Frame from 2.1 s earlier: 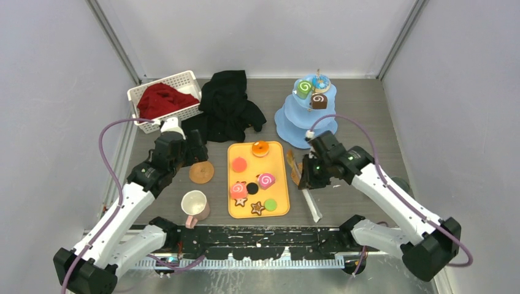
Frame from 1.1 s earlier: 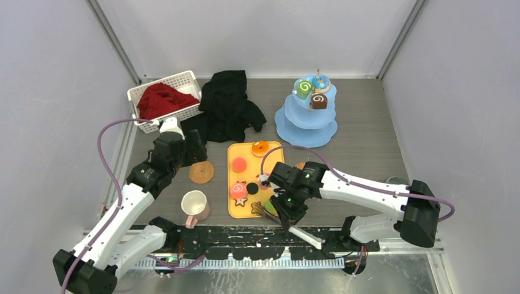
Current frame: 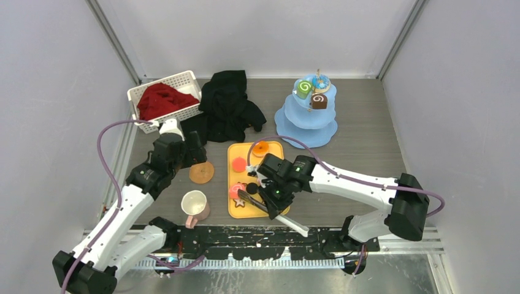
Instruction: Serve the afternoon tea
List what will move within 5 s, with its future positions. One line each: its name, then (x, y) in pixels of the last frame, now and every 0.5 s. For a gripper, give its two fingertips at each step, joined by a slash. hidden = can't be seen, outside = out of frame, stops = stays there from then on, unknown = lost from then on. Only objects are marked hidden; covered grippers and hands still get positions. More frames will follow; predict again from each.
metal tongs: (274, 213) (276, 203) (278, 194) (289, 190) (293, 203) (295, 204) (298, 197) (296, 193) (290, 189) (290, 185) (297, 179)
pink swirl roll cake: hidden hidden (265, 181) (266, 180) (267, 179) (267, 173) (267, 165) (266, 163) (263, 163) (265, 158) (274, 149)
red swirl roll cake: (237, 191) (245, 178) (252, 166) (253, 163) (253, 163) (251, 163) (247, 163) stops
white-iced star cookie: (239, 201) (244, 189) (248, 177) (249, 174) stops
round red cookie: (239, 164) (241, 159) (243, 155) (243, 153) (243, 153) (242, 153) (239, 152) stops
robot's right gripper: (272, 217)/(274, 215) (269, 208)/(272, 205) (275, 194)/(279, 192) (286, 192)/(290, 190) (290, 212)/(293, 210) (291, 192)/(295, 191) (295, 197)/(299, 195) (292, 197)/(302, 193) (284, 192)/(295, 187) (283, 190)/(289, 187) (291, 187)/(294, 186)

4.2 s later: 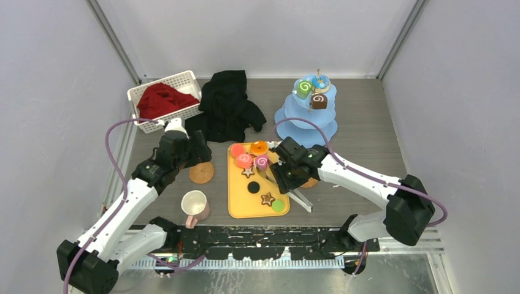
metal tongs: (287, 188) (294, 182) (301, 177) (307, 171) (314, 166) (327, 157) (339, 148) (336, 137) (329, 135) (327, 137) (326, 141)
pink swirl roll cake: (261, 162) (269, 154) (278, 145) (287, 136) (295, 128) (316, 118) (337, 108) (334, 101) hidden hidden hidden
robot's right gripper: (281, 192)/(292, 186) (287, 189)/(288, 188) (299, 181)/(304, 179) (304, 178)/(310, 178) (309, 165)/(315, 164) (319, 164)/(326, 163) (335, 147)/(341, 148) (330, 137)/(336, 138) (324, 136)/(330, 137) (321, 134)/(327, 135) (319, 133)/(329, 134)

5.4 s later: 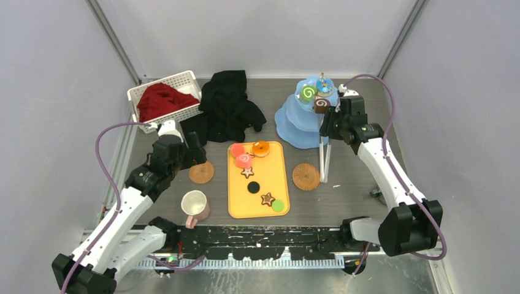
metal tongs: (327, 145) (327, 173) (327, 185) (327, 186) (327, 186) (323, 182) (333, 179) stops
robot's right gripper: (321, 130)/(332, 131) (329, 142)/(343, 145) (327, 159)/(343, 163) (324, 165)/(336, 168) (325, 169)/(333, 172) (331, 171)/(332, 171) (349, 170)/(351, 170) (345, 156)/(358, 164) (334, 167)/(352, 180) (325, 180)/(342, 190) (330, 178)/(335, 181)

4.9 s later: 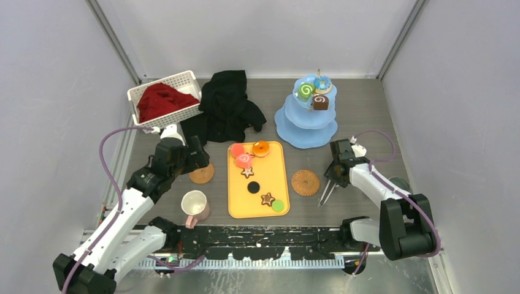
metal tongs: (335, 176) (334, 174) (335, 168) (343, 164) (343, 163) (335, 169) (327, 174) (319, 180) (286, 193) (272, 188) (269, 183)
robot's left gripper: (185, 162)/(207, 155) (185, 161)/(208, 155) (188, 160)/(211, 154) (194, 157)/(217, 153) (196, 158)/(218, 154) (196, 157)/(217, 153) (195, 158)/(217, 154) (192, 159)/(214, 152) (198, 161)/(219, 152) (192, 160)/(213, 151) (190, 160)/(212, 151)
robot's right gripper: (330, 177)/(337, 182) (333, 171)/(336, 173) (335, 164)/(338, 166) (342, 163)/(346, 165) (336, 154)/(353, 165) (340, 158)/(347, 162) (343, 155)/(345, 156) (316, 182)/(319, 183) (286, 207)/(290, 206) (269, 189)/(275, 187) (265, 189)/(273, 185)

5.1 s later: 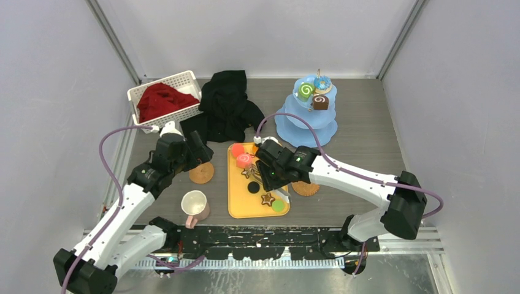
metal tongs: (269, 182) (270, 179) (267, 178) (268, 178) (273, 170) (282, 147) (292, 130) (294, 129) (294, 129) (295, 132) (296, 136)
red swirl roll cake: (244, 161) (244, 161) (245, 161) (247, 160) (252, 148) (270, 119) (290, 101) (295, 100) stops
robot's left gripper: (190, 160)/(211, 151) (191, 161)/(212, 152) (191, 158)/(213, 150) (188, 158)/(210, 151) (185, 158)/(208, 150) (181, 151)/(205, 144) stops
robot's right gripper: (265, 188)/(273, 184) (265, 184)/(274, 181) (263, 181)/(273, 176) (264, 179)/(270, 177) (273, 177)/(277, 175) (275, 139)/(281, 138) (292, 131)/(298, 131) (296, 128)/(302, 129) (293, 129)/(300, 130) (293, 128)/(303, 130) (291, 131)/(305, 134)

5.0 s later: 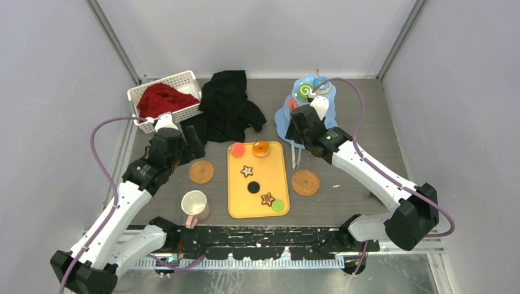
metal tongs: (296, 136) (279, 165) (273, 174) (273, 174) (272, 174) (273, 174) (281, 180) (307, 186) (333, 175) (343, 164) (342, 164)
robot's right gripper: (290, 131)/(305, 134) (292, 133)/(305, 136) (291, 160)/(303, 164) (278, 173)/(290, 178) (279, 175)/(282, 176) (281, 174)/(281, 174) (279, 176)/(279, 176) (314, 186)/(314, 186) (343, 174)/(343, 174) (347, 157)/(358, 162) (334, 161)/(354, 172)

